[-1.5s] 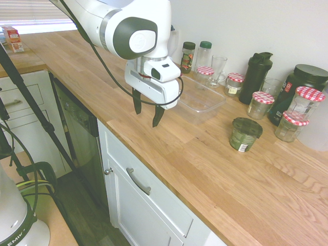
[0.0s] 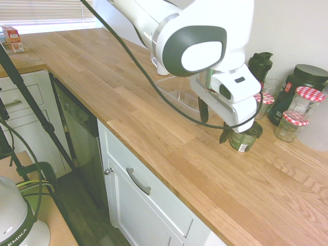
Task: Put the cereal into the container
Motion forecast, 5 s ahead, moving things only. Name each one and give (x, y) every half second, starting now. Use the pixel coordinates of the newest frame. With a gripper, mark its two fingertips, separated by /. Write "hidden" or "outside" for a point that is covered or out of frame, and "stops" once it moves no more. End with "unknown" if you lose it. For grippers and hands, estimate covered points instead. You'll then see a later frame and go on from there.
green cereal cup: (245, 134) (245, 134) (245, 134) (246, 134) (247, 134) (250, 130) (243, 88) (214, 81) (188, 81) (183, 86) (186, 90)
gripper: (224, 142)/(207, 123) (233, 144)/(217, 127) (237, 147)/(223, 131) (244, 148)/(230, 132) (248, 148)/(235, 132) (250, 146)/(239, 132) (251, 103)/(237, 92) (203, 74)/(191, 67) (182, 84)/(172, 78) (187, 93)/(178, 86) (190, 97)/(181, 90)

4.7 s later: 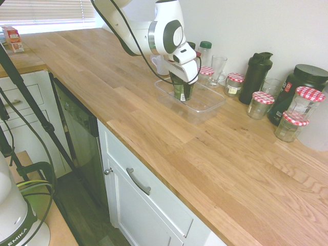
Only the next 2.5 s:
green cereal cup: (183, 88) (187, 92) (189, 93) stops
gripper: (187, 95)/(178, 88) (191, 98)/(182, 91) (193, 100)/(184, 93) (194, 102)/(183, 94) (189, 100)/(178, 91) (184, 89)/(171, 81)

